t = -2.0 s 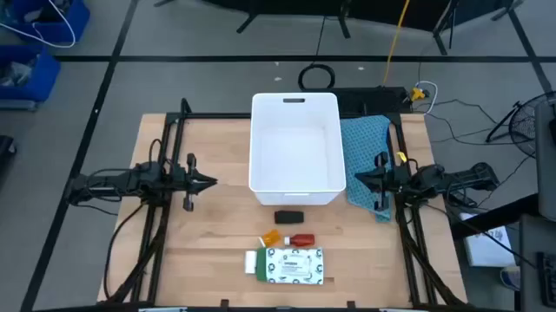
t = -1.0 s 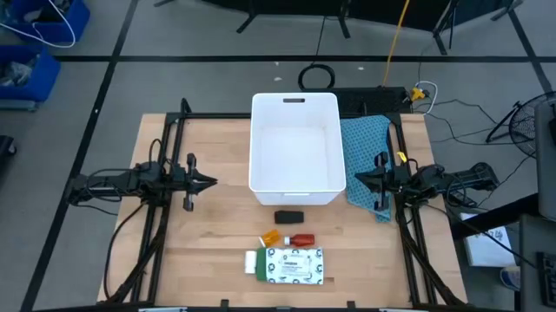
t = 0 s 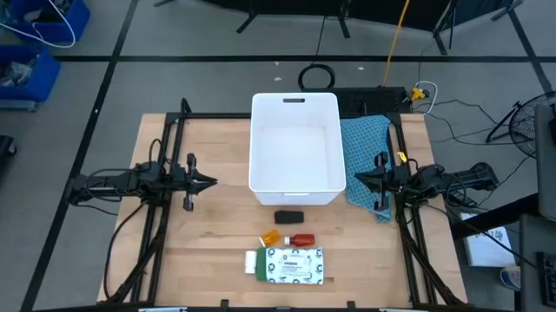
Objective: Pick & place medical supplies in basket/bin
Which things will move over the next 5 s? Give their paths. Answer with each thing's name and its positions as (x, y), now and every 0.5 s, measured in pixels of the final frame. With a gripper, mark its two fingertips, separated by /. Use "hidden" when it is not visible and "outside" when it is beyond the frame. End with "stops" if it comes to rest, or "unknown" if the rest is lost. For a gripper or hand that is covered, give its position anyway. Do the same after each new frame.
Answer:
robot's left gripper: (217, 180)/(217, 183) (217, 180)/(217, 183) (217, 180)/(217, 183) (217, 180)/(217, 182) (216, 178)/(216, 180) (214, 175)/(214, 177) (222, 183)/(221, 184) (243, 219)/(242, 222) (258, 246)/(256, 248) (259, 255)/(254, 259) (260, 256)/(243, 257)

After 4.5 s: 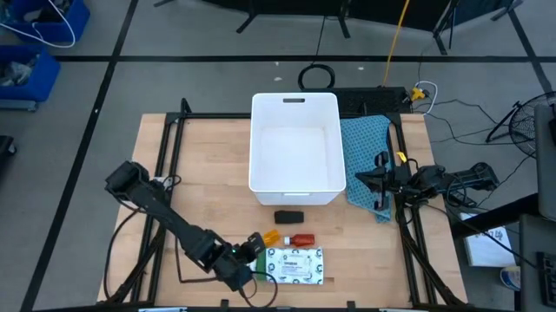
small white bottle: (250, 262) (250, 262) (250, 262) (245, 258) (237, 244) (222, 192) (222, 139) hidden hidden hidden hidden
robot's left gripper: (259, 255)/(254, 259) (260, 256)/(243, 257) (258, 260)/(245, 260) (254, 262)/(245, 265) (236, 227)/(228, 234) (229, 184)/(229, 195) (227, 132)/(232, 141) (295, 112)/(298, 122) (309, 145)/(311, 153) (305, 153)/(306, 161) (304, 152)/(306, 165)

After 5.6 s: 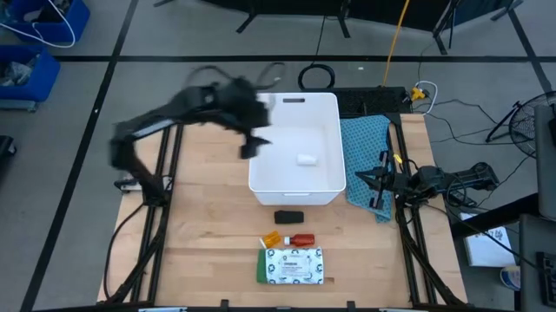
robot's left gripper: (268, 124)/(268, 140) (241, 157)/(241, 158) (232, 170)/(232, 170) (232, 169)/(232, 170) (231, 167)/(232, 168) (230, 161)/(230, 163) stops
robot's right gripper: (357, 174)/(357, 174) (357, 174)/(357, 174) (357, 174)/(357, 174) (362, 173)/(362, 173) (333, 195)/(333, 195) (320, 241)/(320, 230) (319, 259)/(322, 246) (328, 254)/(332, 247) (319, 264)/(323, 257) (315, 265)/(318, 258) (314, 258)/(315, 255)

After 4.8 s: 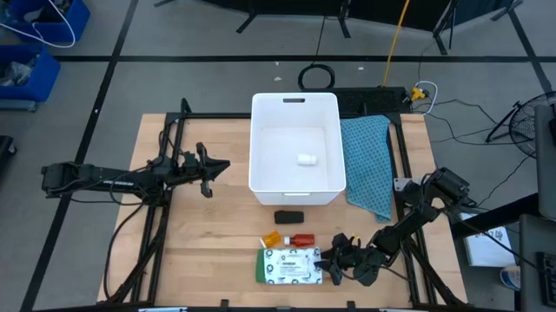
small white bottle: (307, 159) (307, 159) (307, 159) (307, 159) (307, 159) hidden (307, 159) (309, 160) (316, 163) stops
patterned white wipes pack: (293, 265) (294, 264) (325, 258) (325, 253) (317, 234) (313, 185) (296, 152) (287, 151) (288, 156) stops
robot's right gripper: (314, 264)/(316, 258) (316, 254)/(316, 254) (346, 252)/(346, 252) (352, 253)/(352, 253) (337, 240)/(337, 240) (331, 175)/(331, 175) (300, 129)/(300, 129) (290, 137)/(290, 137) (297, 134)/(297, 134) (293, 127)/(296, 118) (321, 137)/(321, 137)

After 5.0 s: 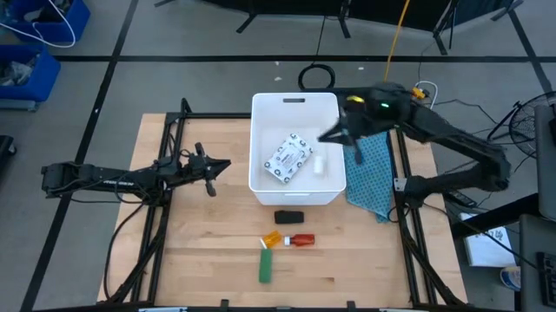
red bottle with white cap: (300, 240) (300, 240) (300, 240) (300, 240) (300, 240) (300, 240) (300, 240) hidden (301, 240) (301, 244) (281, 219)
robot's left gripper: (231, 161)/(231, 163) (231, 161)/(231, 163) (231, 160)/(231, 162) (231, 163)/(232, 165) (241, 172)/(241, 173) (283, 220)/(283, 221) (308, 232)/(309, 252) (306, 230)/(306, 251) (305, 231)/(305, 247) (308, 240)/(307, 248) (288, 212)/(286, 223)
robot's right gripper: (321, 137)/(321, 137) (342, 165)/(342, 165) (345, 177)/(345, 177) (345, 174)/(345, 174) (349, 178)/(349, 177) (349, 178)/(349, 178) (350, 187)/(350, 187) stops

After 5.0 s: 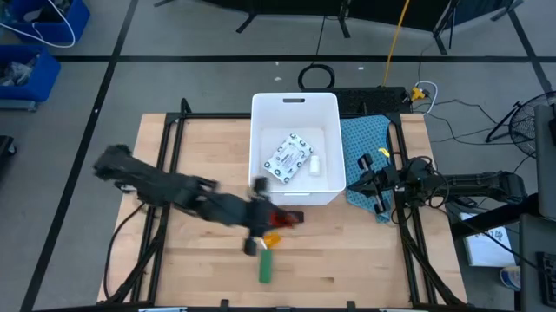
red bottle with white cap: (281, 219) (230, 174) (220, 164) (239, 143) (308, 149) (306, 166) (304, 175) stops
robot's left gripper: (288, 212)/(286, 223) (236, 166)/(238, 177) (222, 161)/(223, 170) (245, 131)/(248, 140) (312, 145)/(313, 153) (313, 162)/(314, 169) (309, 173)/(309, 180) (313, 169)/(313, 184) (294, 148)/(292, 165) (255, 173)/(255, 173) (238, 173)/(238, 173)

